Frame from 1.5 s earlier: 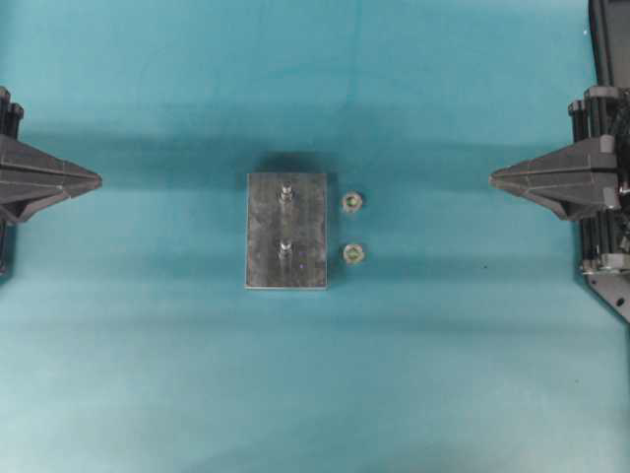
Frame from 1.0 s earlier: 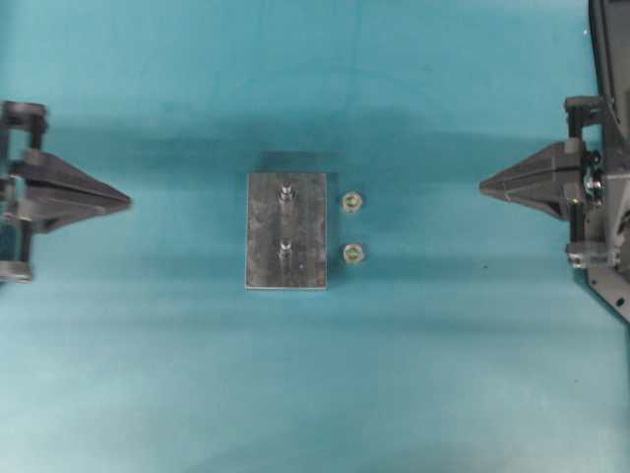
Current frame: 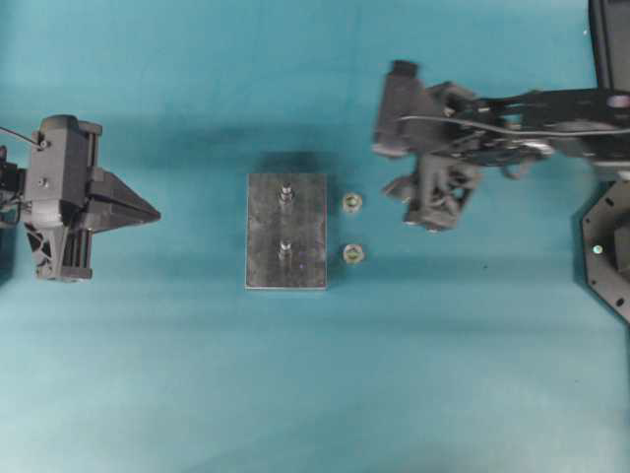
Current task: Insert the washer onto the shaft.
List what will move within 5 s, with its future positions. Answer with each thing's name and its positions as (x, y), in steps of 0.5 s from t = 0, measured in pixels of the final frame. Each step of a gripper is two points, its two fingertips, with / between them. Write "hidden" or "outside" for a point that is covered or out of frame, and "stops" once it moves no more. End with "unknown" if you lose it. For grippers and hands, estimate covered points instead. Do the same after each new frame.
round metal washer: (352, 202) (352, 202) (352, 202) (345, 199) (333, 195) (321, 190) (290, 184) (289, 193) stops
robot's right gripper: (388, 193)/(396, 151) (354, 209)/(363, 159) (350, 218)/(358, 170) (350, 218)/(357, 178) (350, 211)/(353, 192) (323, 191)/(326, 171) (287, 185)/(290, 163) (286, 195)/(289, 175) (288, 190)/(290, 169) (290, 190)/(292, 169) (291, 199)/(299, 151)

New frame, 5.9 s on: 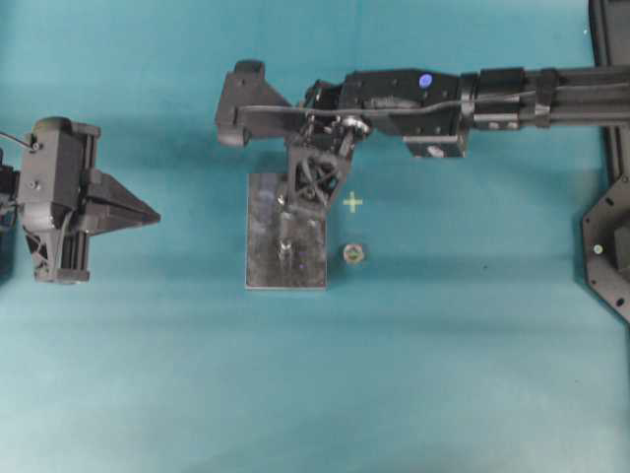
round metal washer: (353, 253) (353, 253) (353, 253) (353, 253) (353, 253) (345, 255) (302, 244) (293, 244) (286, 246) stops
robot's right gripper: (288, 197)/(299, 152) (340, 245)/(347, 198) (349, 268)/(358, 222) (351, 277)/(359, 232) (352, 262)/(356, 243) (351, 262)/(354, 243) (296, 249)/(299, 228) (290, 252)/(292, 231) (289, 255)/(291, 234) (281, 265)/(286, 225) (285, 279)/(291, 232)

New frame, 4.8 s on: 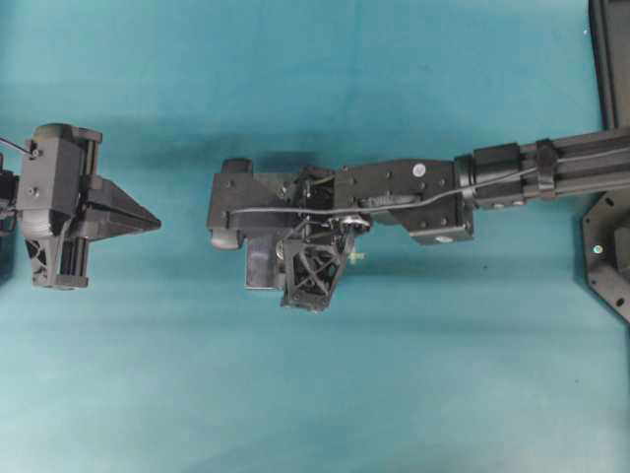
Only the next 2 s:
robot's right gripper: (286, 282)/(292, 235) (278, 251)/(286, 205) (283, 281)/(288, 237) (304, 254)/(311, 208) (325, 249)/(331, 202)

